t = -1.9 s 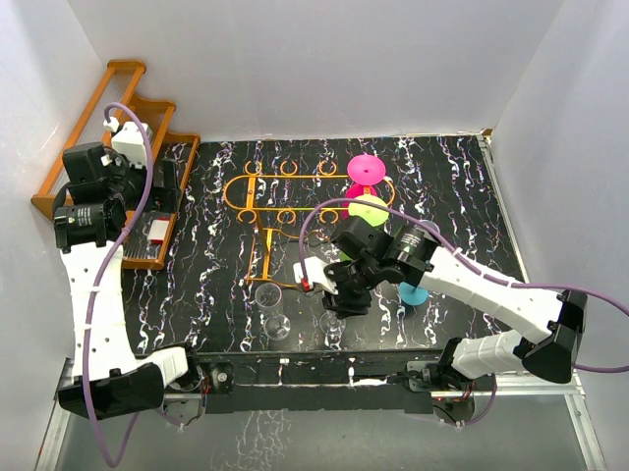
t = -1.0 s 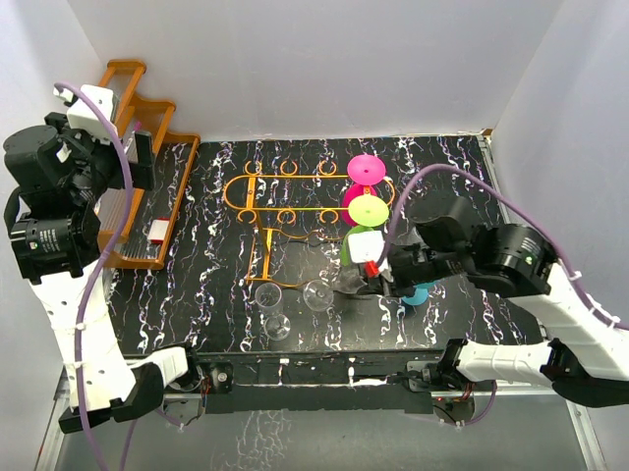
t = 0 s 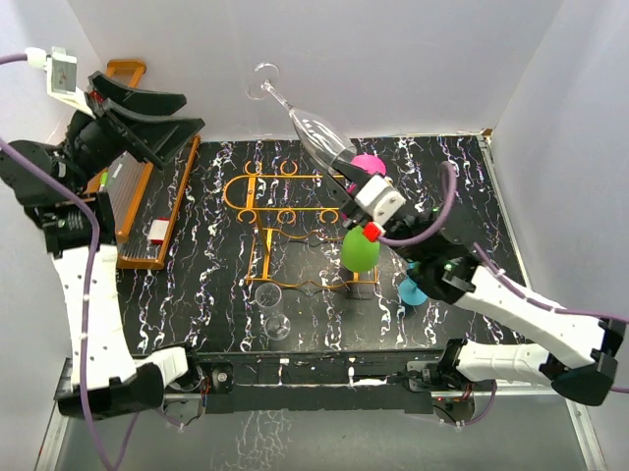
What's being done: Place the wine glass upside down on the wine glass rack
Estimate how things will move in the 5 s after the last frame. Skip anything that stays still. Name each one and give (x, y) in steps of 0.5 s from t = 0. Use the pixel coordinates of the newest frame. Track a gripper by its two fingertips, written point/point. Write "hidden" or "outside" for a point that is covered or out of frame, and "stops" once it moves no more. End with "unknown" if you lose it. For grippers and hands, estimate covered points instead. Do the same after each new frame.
clear champagne flute: (310, 125) (339, 77) (334, 72) (332, 74) (326, 76) (317, 80) (313, 79) (307, 73) (275, 70) (251, 104) (226, 139)
robot's left gripper: (184, 96)/(200, 115) (211, 84)/(208, 82) (257, 53)/(253, 44) (297, 49)/(296, 42) (306, 38)/(305, 33) (321, 43)/(321, 41) (320, 41)/(320, 41) (310, 22)/(310, 24) outside/(242, 2) (217, 60)/(220, 62) (235, 127)/(237, 130)
robot's right gripper: (314, 155)/(318, 150) (349, 112)/(355, 108) (318, 117)/(324, 113) (325, 116)/(332, 113) (309, 122)/(314, 119) (307, 123)/(313, 120) (303, 128)/(309, 125) (284, 146)/(302, 133) (288, 178)/(306, 158) (317, 208)/(341, 174) (326, 208)/(350, 176)

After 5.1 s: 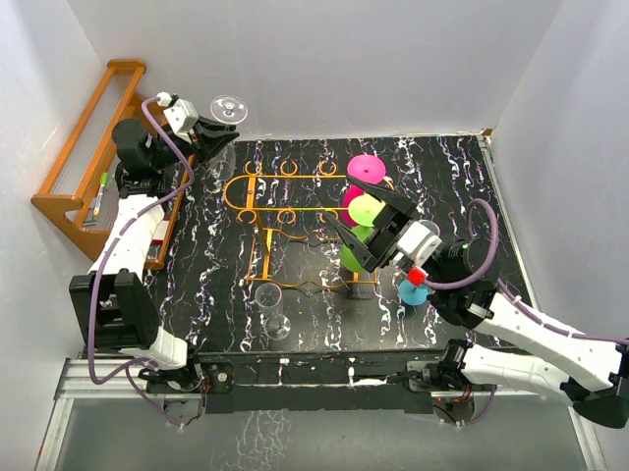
clear champagne flute: (224, 143) (229, 158) (240, 164) (245, 170) (254, 179) (255, 184) stops
robot's left gripper: (237, 129)/(239, 132) (244, 146)/(246, 150) (252, 150)/(253, 154) (259, 160)/(260, 164) (267, 169)/(267, 173) (267, 178)/(267, 182) (264, 177)/(266, 185) (253, 171)/(259, 194) (224, 170)/(237, 191) (173, 186)/(198, 200) (167, 224)/(191, 232)
robot's right gripper: (322, 208)/(346, 176) (320, 208)/(345, 175) (313, 208)/(336, 173) (319, 206)/(342, 169) (327, 195)/(350, 162) (331, 188)/(355, 157) (333, 184)/(360, 154) (341, 157)/(366, 140) (346, 103)/(396, 83) (430, 136)/(468, 150) (433, 172)/(472, 183)

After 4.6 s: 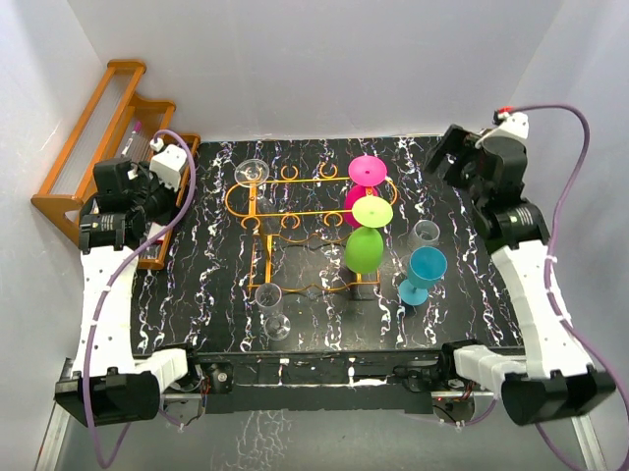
clear wine glass: (421, 244) (421, 244) (421, 244) (421, 244) (421, 244) (428, 213) (447, 131) (463, 50) (415, 36) (431, 32) (387, 43)
robot's left gripper: (166, 197)/(192, 209) (168, 223)/(191, 230) (166, 236)/(191, 242) (141, 223)/(178, 226) (127, 212)/(170, 211) (128, 210)/(170, 210) (126, 170)/(170, 172) (183, 103)/(208, 102) (276, 56)/(282, 56) (336, 36)/(340, 47) (373, 26)/(379, 45)
robot's right gripper: (430, 151)/(468, 165) (428, 187)/(463, 197) (435, 213)/(457, 219) (413, 215)/(433, 220) (409, 224)/(428, 228) (421, 225)/(424, 225) (460, 159)/(463, 160) (464, 52)/(468, 52) (439, 42)/(441, 42) (451, 64)/(453, 61) (394, 80)/(396, 77)

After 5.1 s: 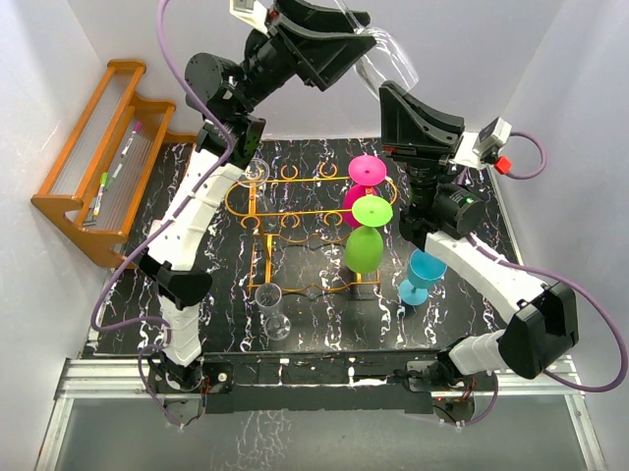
clear wine glass: (374, 46) (367, 45) (361, 42) (345, 52) (283, 113) (250, 204) (247, 263) (241, 267) (238, 257) (237, 252) (237, 251)
robot's left gripper: (369, 16)/(374, 35) (365, 15)/(365, 18) (366, 20)/(367, 23) (355, 2)/(357, 6) (309, 32)/(312, 37) (261, 200)/(263, 205) (265, 258)/(265, 261) (256, 262)/(258, 266) (253, 244)/(255, 248) (248, 234)/(250, 237) (250, 236)/(253, 239)
robot's right gripper: (388, 84)/(390, 80) (377, 91)/(379, 88) (355, 104)/(362, 93) (346, 119)/(354, 103) (380, 138)/(392, 117) (396, 145)/(412, 128) (402, 154)/(417, 138) (405, 156)/(421, 140) (404, 158)/(420, 141) stops

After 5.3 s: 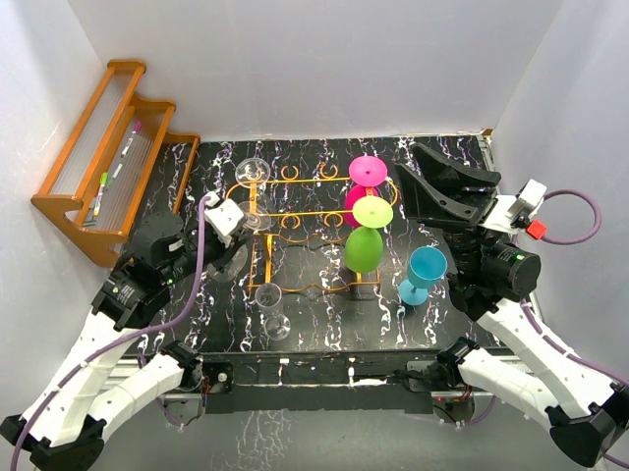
clear wine glass: (237, 249) (240, 247) (248, 243) (252, 242) stops
clear champagne flute: (272, 310) (272, 310) (272, 310) (272, 310) (272, 310) (272, 310) (272, 310) (272, 310) (272, 310) (272, 310) (287, 277)
robot's left gripper: (247, 233)/(250, 236) (247, 232)/(250, 234) (247, 233)/(253, 240) (240, 234)/(255, 251) (227, 235)/(246, 256) (224, 260)/(239, 298) (243, 275)/(242, 311) (271, 289)/(264, 309) (274, 303)/(270, 313) (270, 306)/(265, 317) (272, 312)/(271, 314)
robot's right gripper: (401, 161)/(416, 144) (401, 162)/(416, 144) (401, 163)/(417, 145) (402, 164)/(418, 146) (375, 186)/(391, 163) (356, 281)/(353, 246) (377, 208)/(413, 170) (421, 175)/(467, 155) (413, 173)/(458, 156) stops

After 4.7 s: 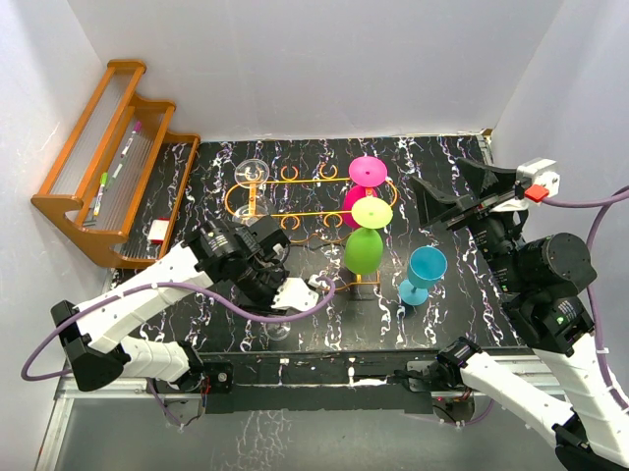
clear champagne flute: (272, 310) (299, 250) (326, 190) (353, 129) (356, 89) (363, 113) (366, 133) (366, 150) (364, 152) (364, 192) (364, 234)
robot's left gripper: (269, 309)/(266, 316) (297, 291)/(296, 294) (333, 240)/(332, 244) (333, 159)/(334, 164) (344, 130)/(346, 132) (343, 164)/(345, 164) (341, 171)/(342, 171) (342, 181)/(343, 181) (338, 177)/(339, 177) (275, 154)/(289, 154) (94, 21)/(154, 47)
robot's right gripper: (410, 175)/(455, 157) (416, 161)/(463, 143) (485, 119)/(535, 103) (493, 103)/(530, 100) (453, 103)/(485, 91) (388, 120)/(403, 95) (390, 120)/(397, 93) (375, 117)/(379, 99) (375, 111)/(375, 107) (451, 114)/(453, 107) (349, 238)/(351, 233)

